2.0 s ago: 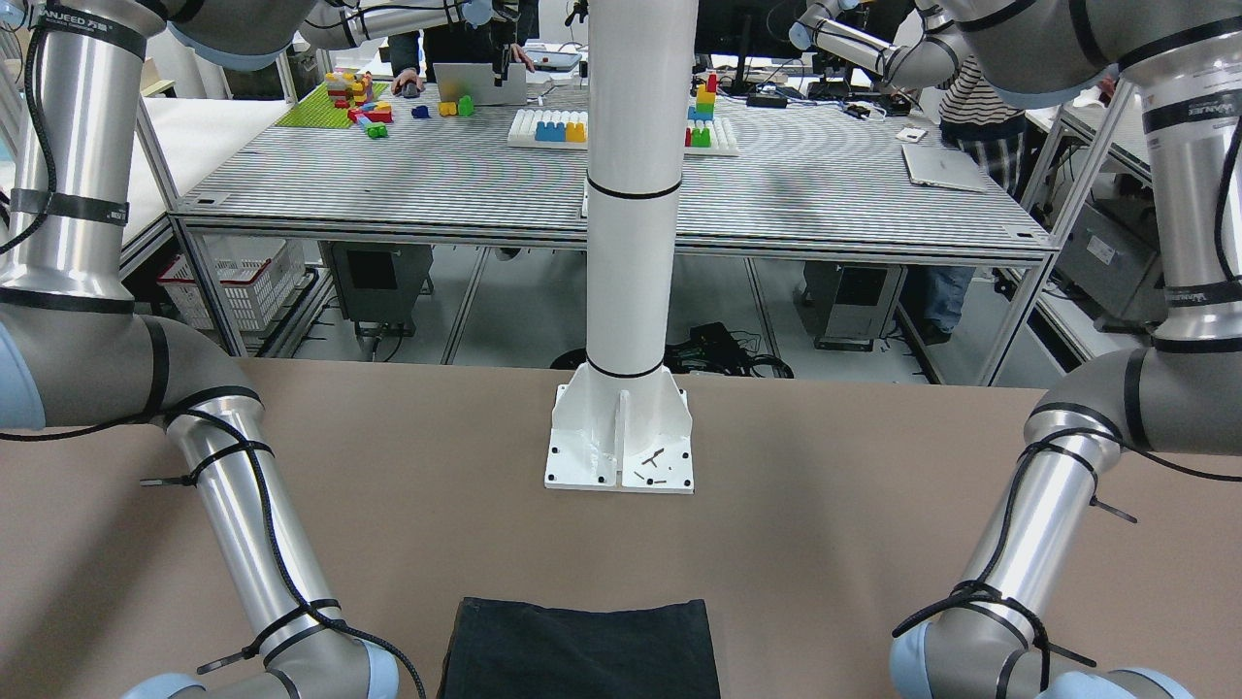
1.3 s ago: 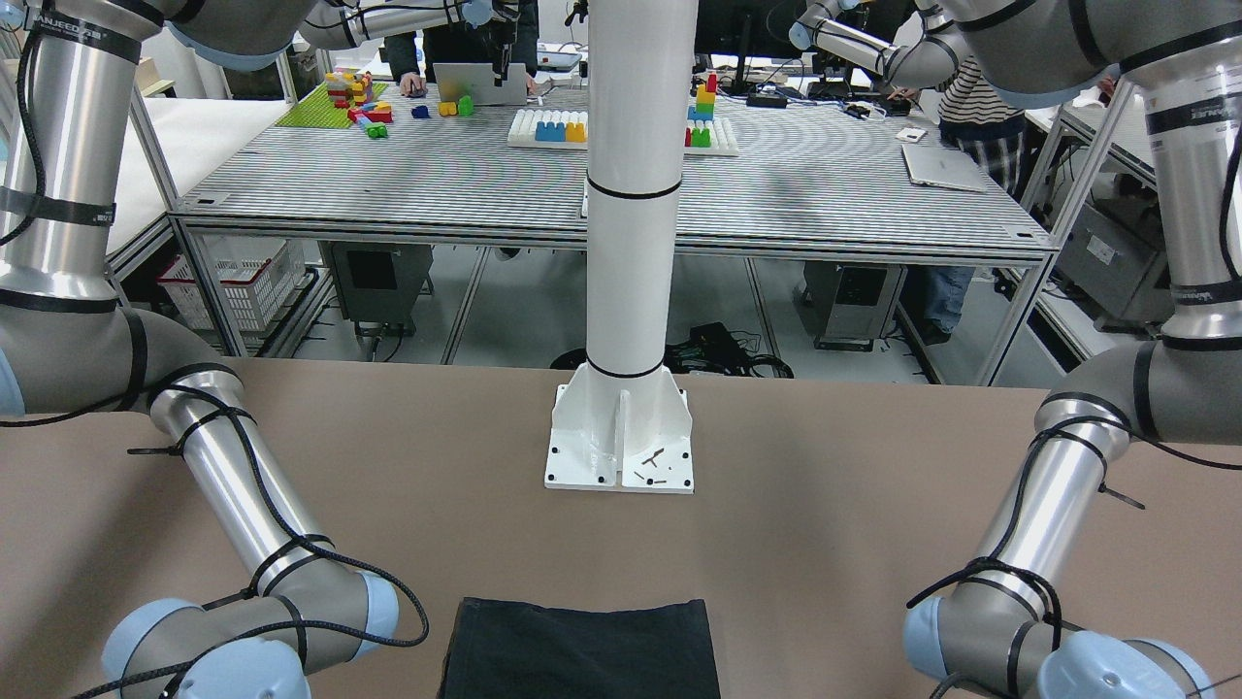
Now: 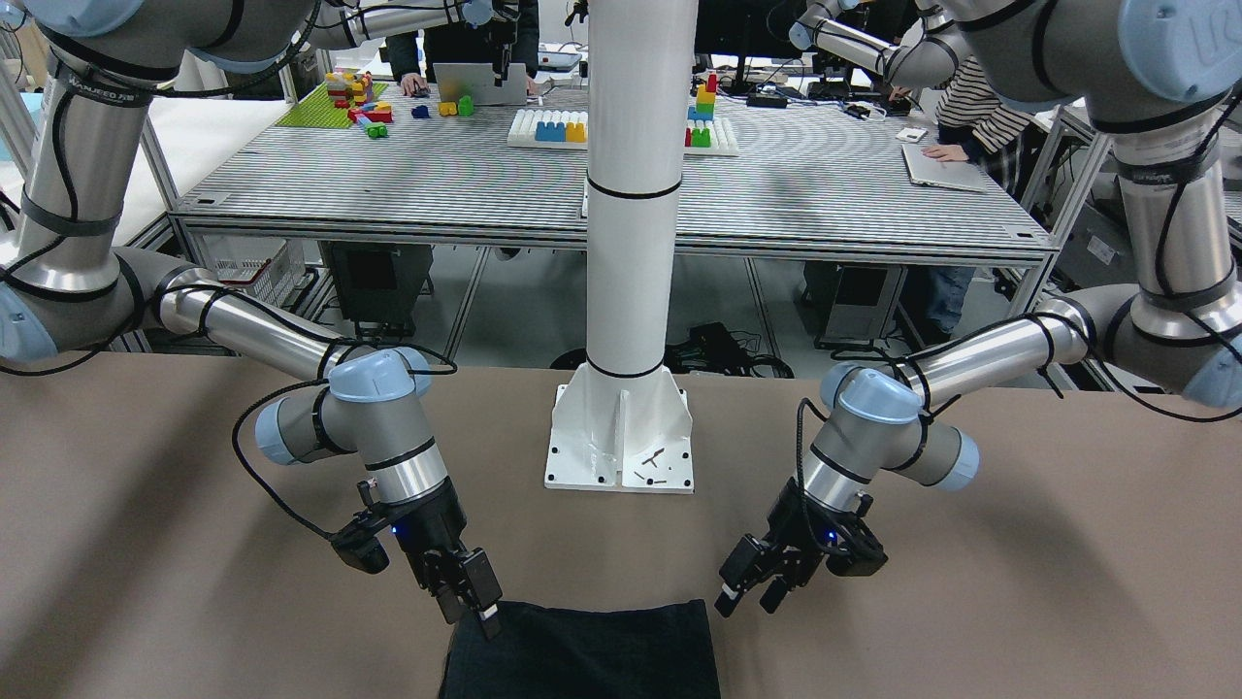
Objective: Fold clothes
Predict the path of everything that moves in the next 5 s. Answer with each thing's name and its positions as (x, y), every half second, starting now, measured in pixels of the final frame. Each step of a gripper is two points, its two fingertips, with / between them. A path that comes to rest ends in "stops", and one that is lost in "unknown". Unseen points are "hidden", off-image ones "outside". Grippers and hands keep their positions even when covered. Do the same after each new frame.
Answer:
left gripper: (493, 631)/(454, 619) (493, 626)/(455, 615) (493, 620)/(457, 610) (493, 616)/(458, 606) (493, 616)/(458, 606) (494, 624)/(458, 613) (496, 642)/(458, 628) (498, 660)/(458, 642) (497, 665)/(463, 649) (494, 659)/(472, 649) (492, 654)/(481, 649)
right gripper: (722, 614)/(765, 608) (706, 611)/(748, 607) (691, 608)/(731, 606) (678, 606)/(715, 607) (685, 611)/(706, 612) stops

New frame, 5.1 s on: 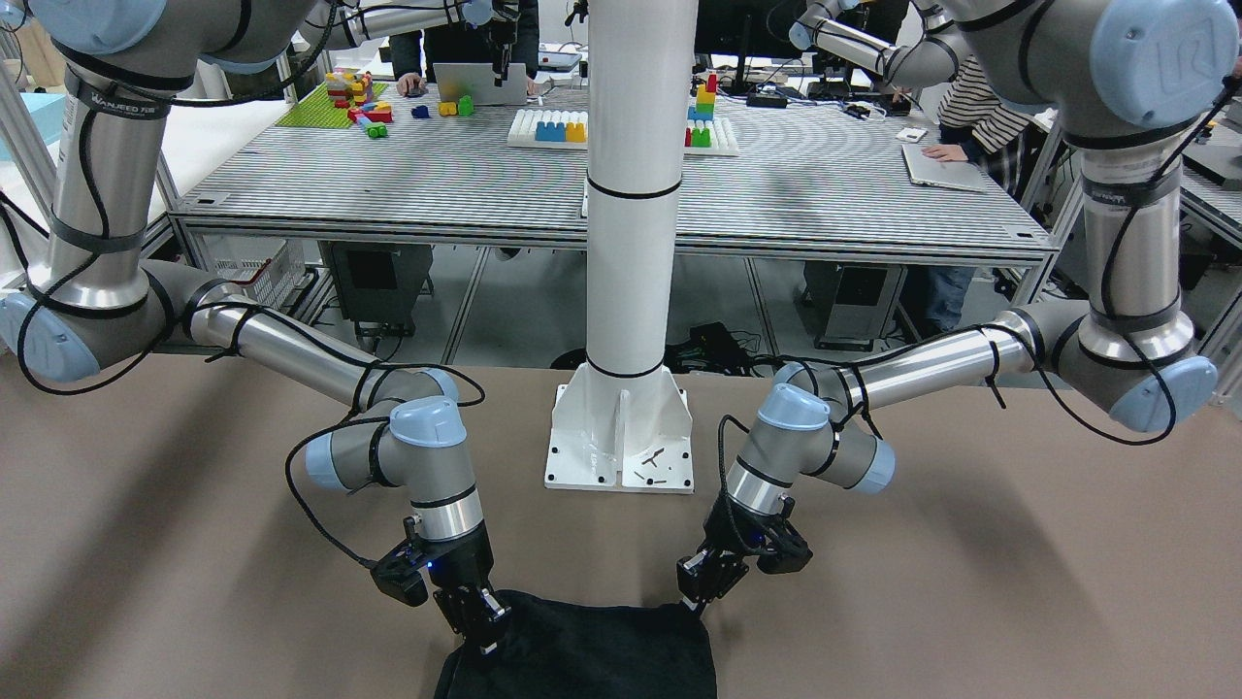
black garment: (580, 650) (582, 626) (584, 602) (579, 606) (573, 615) (561, 636) (549, 659) (538, 680) (538, 680) (533, 679) (526, 677)
left gripper: (491, 652)/(483, 649) (503, 593)/(496, 589) (514, 533)/(508, 529) (499, 537)/(492, 533) (479, 552)/(471, 549) outside outside outside outside outside outside
right gripper: (689, 610)/(697, 612) (690, 565)/(697, 567) (691, 519)/(697, 521) (699, 538)/(705, 540) (708, 569)/(715, 571) outside outside outside outside outside outside

